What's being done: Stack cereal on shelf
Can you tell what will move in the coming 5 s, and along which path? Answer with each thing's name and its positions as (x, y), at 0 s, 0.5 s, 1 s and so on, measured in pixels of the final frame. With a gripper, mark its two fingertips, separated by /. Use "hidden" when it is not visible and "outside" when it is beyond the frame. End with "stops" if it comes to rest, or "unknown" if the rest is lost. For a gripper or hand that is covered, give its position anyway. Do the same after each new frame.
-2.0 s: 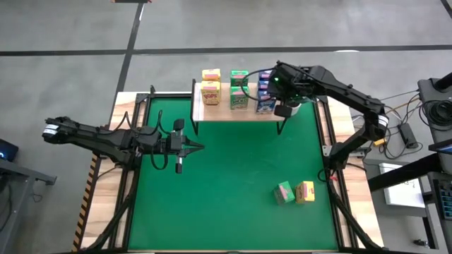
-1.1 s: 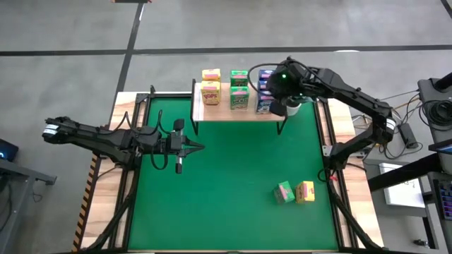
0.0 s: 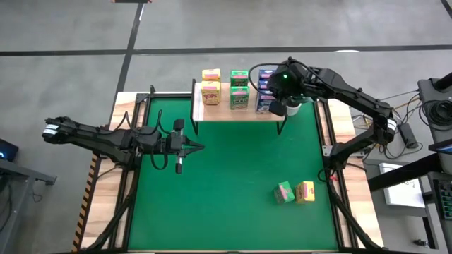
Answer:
robot's right gripper: (270, 90)/(270, 90) (268, 92)/(268, 92) (268, 92)/(268, 92) (266, 88)/(266, 88) (258, 82)/(258, 82) (261, 83)/(261, 83) (261, 84)/(261, 84) (262, 82)/(262, 82) (260, 102)/(260, 102) (267, 165)/(267, 165) (288, 191)/(288, 191)

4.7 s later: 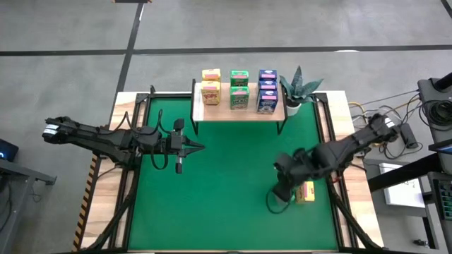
green cereal box: (284, 193) (284, 193) (284, 193) hidden hidden (280, 188) (263, 175) (246, 152) (242, 125) (241, 110) (240, 110)
robot's left gripper: (205, 147)/(205, 147) (205, 147)/(205, 147) (205, 147)/(205, 147) (205, 145)/(205, 145) (205, 144)/(205, 144) (205, 144)/(205, 144) (205, 147)/(205, 147) (212, 159)/(212, 159) (215, 155)/(215, 155) (219, 145)/(219, 145) (223, 142)/(223, 142)
robot's right gripper: (281, 182)/(281, 182) (290, 199)/(290, 199) (283, 199)/(290, 193) (279, 198)/(289, 190) (279, 198)/(287, 193) (278, 196)/(285, 191) (262, 183)/(268, 176) (249, 158)/(252, 149) (242, 126)/(245, 117) (240, 114)/(241, 105) (238, 115)/(238, 106)

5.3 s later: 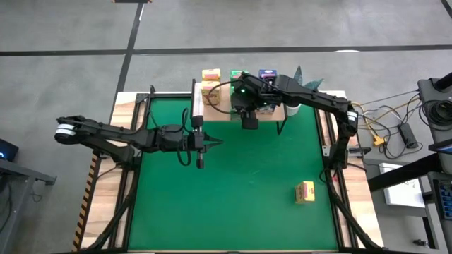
robot's left gripper: (223, 141)/(223, 141) (223, 141)/(223, 141) (224, 143)/(224, 143) (227, 138)/(227, 138) (227, 138)/(227, 138) (227, 138)/(227, 138) (227, 138)/(227, 138) (227, 138)/(227, 138) (232, 133)/(232, 133) stops
robot's right gripper: (238, 113)/(239, 102) (238, 110)/(239, 97) (240, 112)/(240, 101) (241, 130)/(241, 128) (240, 121)/(240, 121) (239, 120)/(239, 120) (239, 117)/(239, 117) (239, 121)/(239, 121) (255, 134)/(255, 134) (272, 167)/(272, 167) (303, 186)/(304, 186)

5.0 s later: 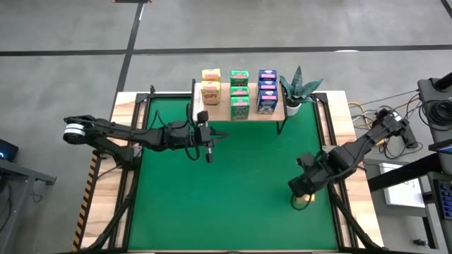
yellow cereal box: (304, 192) (304, 192) (304, 192) (304, 192) (303, 191) (298, 190) (279, 179) (254, 166) (235, 152) (222, 136) (219, 125)
robot's left gripper: (229, 134)/(229, 134) (229, 135)/(229, 135) (228, 134)/(228, 134) (228, 135)/(228, 135) (228, 135)/(228, 135) (226, 138)/(226, 138) (214, 142)/(214, 142) (201, 138)/(201, 138) (192, 134)/(192, 134) (187, 132)/(187, 132) (186, 133)/(186, 133)
robot's right gripper: (303, 186)/(304, 186) (304, 198)/(312, 193) (303, 195)/(314, 188) (304, 198)/(316, 192) (302, 198)/(311, 193) (301, 197)/(307, 192) (283, 187)/(288, 181) (259, 174)/(262, 166) (244, 154)/(247, 146) (229, 138)/(231, 129) (217, 117)/(218, 109)

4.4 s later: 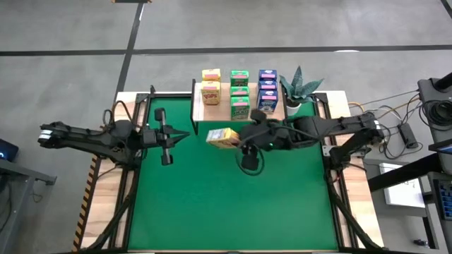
yellow cereal box: (222, 138) (220, 127) (217, 116) (215, 106) stops
robot's right gripper: (233, 142)/(235, 134) (217, 120)/(218, 112) (219, 114)/(219, 106) (218, 112)/(218, 105) (217, 112)/(217, 104) (217, 111)/(217, 102) (214, 109)/(214, 99) (212, 111)/(213, 100) (212, 109)/(213, 96) (212, 103)/(213, 92) (221, 95)/(221, 95)

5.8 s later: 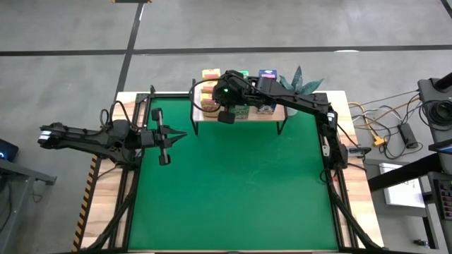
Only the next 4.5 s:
robot's left gripper: (187, 133)/(187, 133) (187, 133)/(187, 133) (186, 134)/(186, 134) (187, 122)/(187, 122) (194, 105)/(194, 105) (200, 106)/(200, 106) stops
robot's right gripper: (220, 97)/(220, 97) (218, 97)/(218, 96) (217, 102)/(217, 102) (222, 121)/(222, 121) (232, 136)/(232, 136) (239, 144)/(239, 143) (240, 145)/(240, 145) (240, 145)/(240, 145) (240, 145)/(240, 145) (229, 134)/(229, 134)

